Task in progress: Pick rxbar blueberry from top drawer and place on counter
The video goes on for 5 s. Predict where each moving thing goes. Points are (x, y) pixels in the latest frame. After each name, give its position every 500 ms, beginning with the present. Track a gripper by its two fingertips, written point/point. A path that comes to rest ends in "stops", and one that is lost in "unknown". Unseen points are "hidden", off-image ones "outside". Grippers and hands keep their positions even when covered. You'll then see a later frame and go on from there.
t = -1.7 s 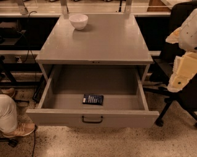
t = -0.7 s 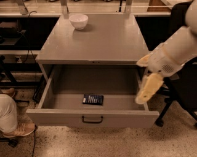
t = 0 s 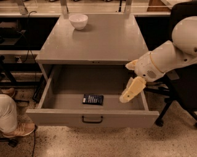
robot gripper with yellow fingers: (122, 101)/(126, 66) (120, 101)/(125, 67) (115, 101)/(122, 70) (108, 101)/(115, 72) (95, 101)/(103, 74) (94, 102)/(102, 75) (92, 105)/(98, 78) (89, 107)/(94, 81) (89, 106)/(93, 85) (89, 104)/(92, 89) (90, 102)/(91, 93)

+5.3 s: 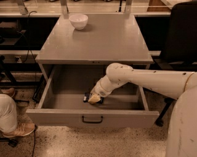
dark blue rxbar blueberry bar: (94, 98) (101, 90) (110, 83) (112, 81) (119, 71) (125, 62) (124, 59) (124, 47) (122, 40) (120, 36) (119, 39)
robot gripper with yellow fingers: (90, 102)/(91, 93) (97, 94)/(98, 84) (106, 86)/(108, 76) (108, 83)/(109, 74) (114, 74)/(117, 64) (120, 65)/(122, 55) (120, 62)/(123, 52) (120, 49)/(123, 41) (117, 41)/(121, 33) (115, 37)/(120, 28) (114, 40)/(122, 26)

